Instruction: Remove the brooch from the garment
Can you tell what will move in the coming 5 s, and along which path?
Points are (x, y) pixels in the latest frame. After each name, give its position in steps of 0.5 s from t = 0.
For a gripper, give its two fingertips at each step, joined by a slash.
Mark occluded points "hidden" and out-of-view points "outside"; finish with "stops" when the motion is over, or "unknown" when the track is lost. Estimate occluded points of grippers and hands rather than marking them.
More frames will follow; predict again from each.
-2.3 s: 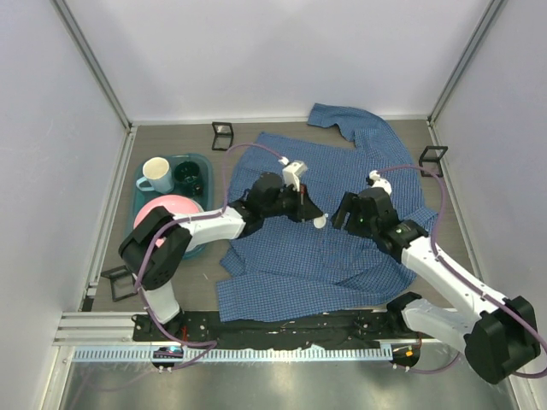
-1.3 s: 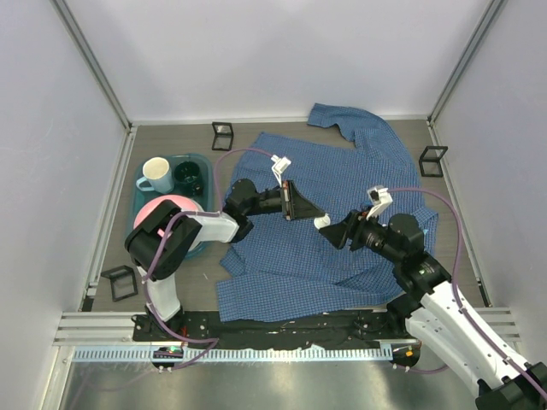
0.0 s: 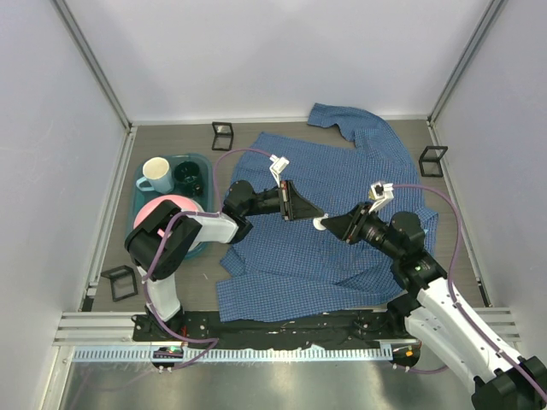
round white brooch: (320, 223) (320, 224) (320, 225) (320, 225) (321, 226) (323, 227) (325, 228) (327, 225) (328, 222) (338, 214) hidden
robot's left gripper: (322, 212)/(322, 212) (323, 213)/(323, 213) (323, 215)/(323, 215) (324, 216)/(324, 216) (323, 217)/(323, 217) (326, 216)/(326, 216) (328, 218)/(328, 218) (328, 215)/(328, 215) (327, 214)/(328, 214) (293, 193)/(300, 193) (280, 202)/(291, 204)
robot's right gripper: (323, 220)/(327, 219) (323, 220)/(325, 220) (322, 222)/(325, 222) (322, 224)/(325, 223) (322, 224)/(324, 224) (324, 221)/(328, 221) (327, 227)/(334, 227) (327, 230)/(329, 230) (330, 228)/(330, 228) (346, 212)/(346, 212) (387, 171)/(387, 171)

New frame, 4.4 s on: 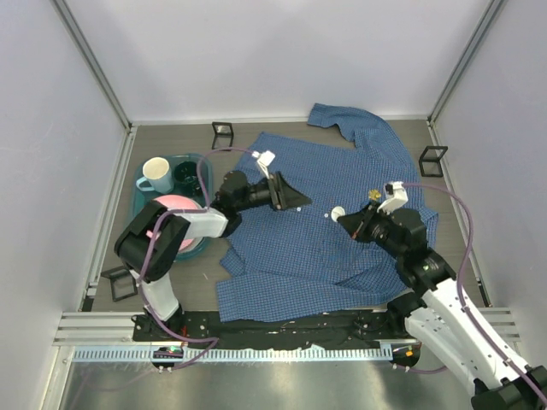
robot's left gripper: (304, 199)/(310, 199) (280, 201)/(291, 203) (283, 209)/(295, 211) (286, 210)/(298, 212) (286, 211)/(298, 214) (286, 211)/(298, 214) (286, 211)/(298, 214) (286, 211)/(298, 214) (287, 211)/(298, 214) (293, 212)/(304, 216) (335, 206)/(345, 210)
robot's right gripper: (340, 218)/(341, 218) (380, 173)/(381, 173) (424, 167)/(424, 167) (435, 164)/(435, 164) (438, 169)/(438, 169) (436, 169)/(436, 169) (434, 167)/(436, 167) (430, 170)/(435, 170) (417, 168)/(428, 167) (414, 164)/(426, 166) (386, 200)/(396, 205)

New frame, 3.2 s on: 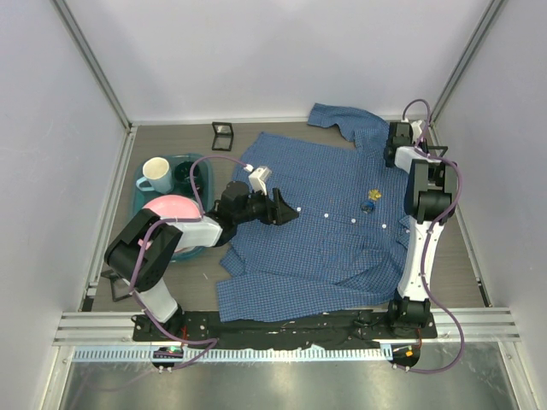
robot's left gripper: (286, 211)/(298, 214) (286, 211)/(298, 214) (288, 210)/(299, 213) (305, 214)/(316, 219) (357, 199)/(364, 202) (360, 201)/(366, 203) (360, 203)/(364, 204) (359, 203)/(361, 204) (360, 203)/(360, 204) (359, 203)/(360, 204) (349, 204)/(359, 207)
robot's right gripper: (433, 169)/(435, 169) (425, 170)/(434, 169) (418, 163)/(429, 162) (401, 178)/(412, 182) (380, 203)/(389, 208) (382, 204)/(388, 210) (375, 203)/(380, 207) (373, 207)/(378, 213) (372, 202)/(376, 207) (368, 197)/(373, 201) (366, 196)/(370, 200)

